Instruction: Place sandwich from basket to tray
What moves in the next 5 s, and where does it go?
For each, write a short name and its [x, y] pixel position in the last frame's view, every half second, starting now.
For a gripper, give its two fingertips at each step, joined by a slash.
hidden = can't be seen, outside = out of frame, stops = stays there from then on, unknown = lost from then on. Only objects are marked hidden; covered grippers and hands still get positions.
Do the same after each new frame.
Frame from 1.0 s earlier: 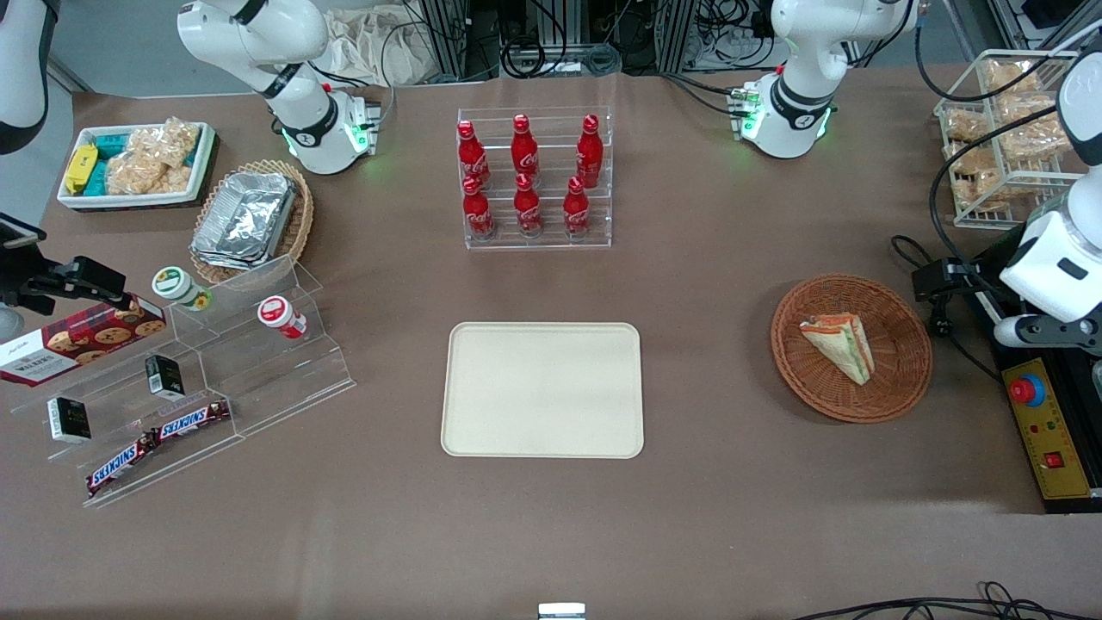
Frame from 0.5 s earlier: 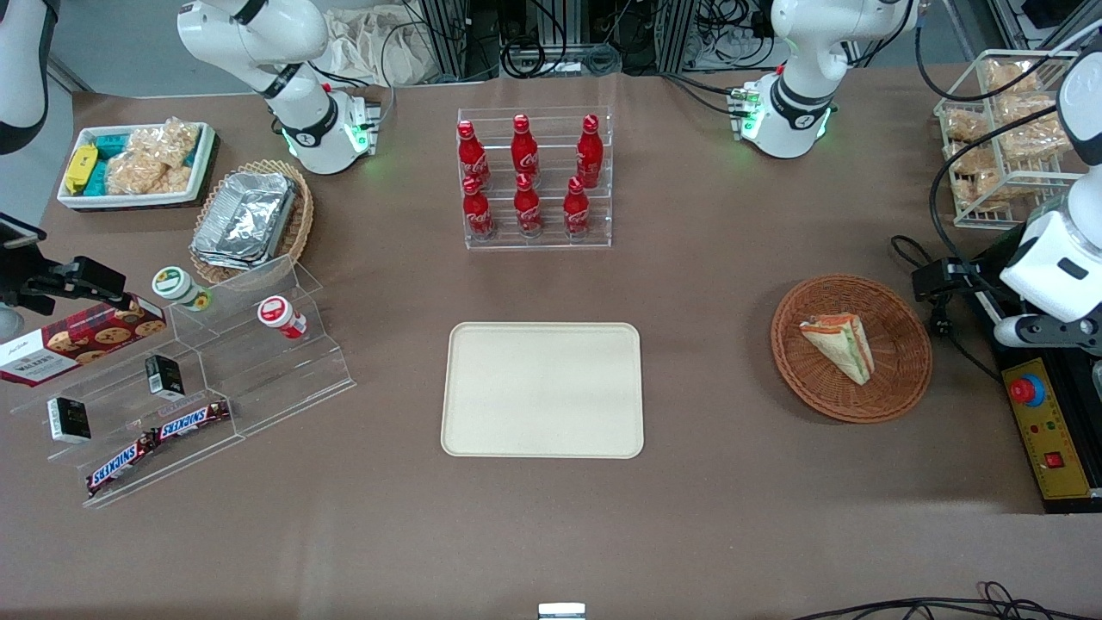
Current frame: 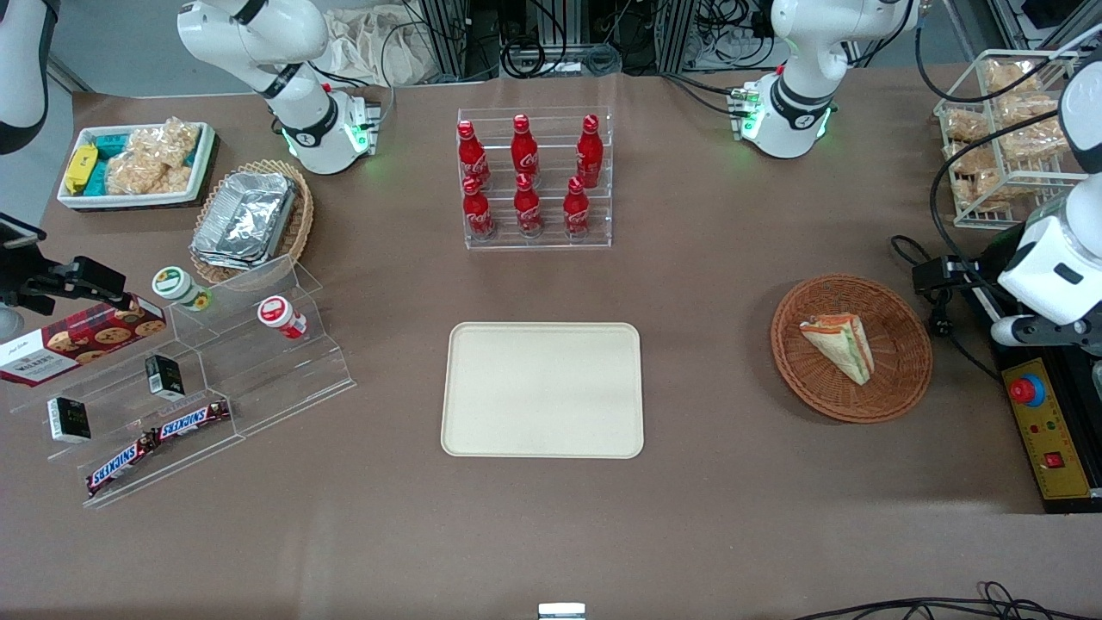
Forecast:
wrapped triangular sandwich: [842, 344] [842, 344] [842, 344] [842, 344] [842, 343] [848, 335] [880, 315] hidden hidden hidden hidden
gripper: [918, 298]/[987, 295] [890, 315]/[948, 311] [852, 335]/[899, 324] [845, 369]/[881, 346] [836, 361]/[865, 339] [843, 349]/[856, 340] [879, 327]/[890, 322] [749, 344]/[761, 342] [618, 364]/[628, 365] [608, 383]/[616, 384] [595, 393]/[631, 392]

